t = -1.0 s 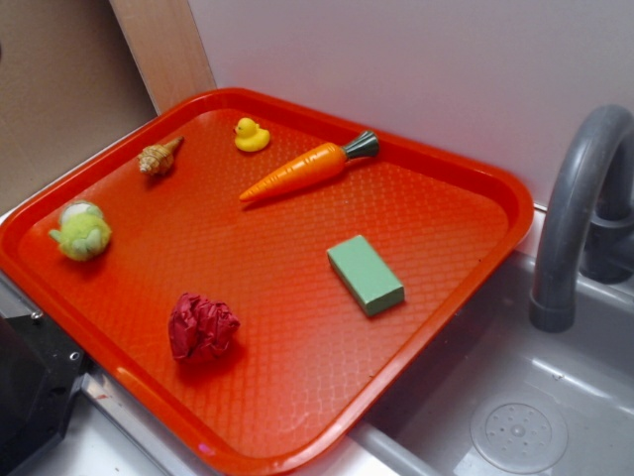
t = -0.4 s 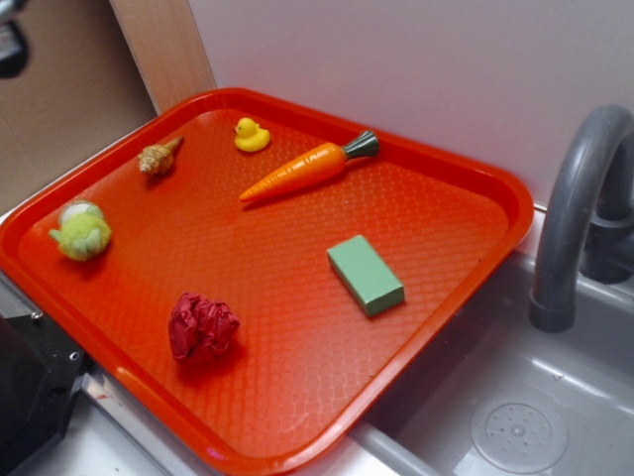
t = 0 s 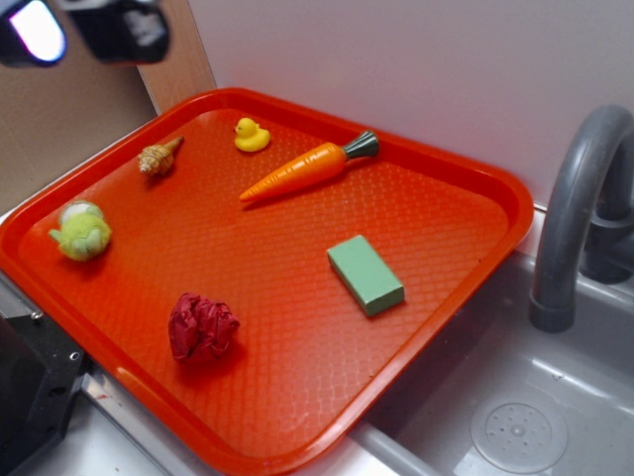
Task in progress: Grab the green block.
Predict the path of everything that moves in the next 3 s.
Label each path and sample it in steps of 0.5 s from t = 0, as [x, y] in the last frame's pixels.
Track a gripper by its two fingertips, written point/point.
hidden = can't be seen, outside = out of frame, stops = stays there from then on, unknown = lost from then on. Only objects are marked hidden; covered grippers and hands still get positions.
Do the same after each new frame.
green block: [366, 275] [366, 275] [366, 275] [366, 275] [350, 282] [304, 162] [217, 36]
robot's right gripper: [84, 58]/[160, 52] [225, 135]/[328, 105] [325, 223]/[411, 194] [340, 273]/[416, 247] [329, 272]/[390, 260] [305, 134]/[364, 152] [232, 18]/[275, 41]

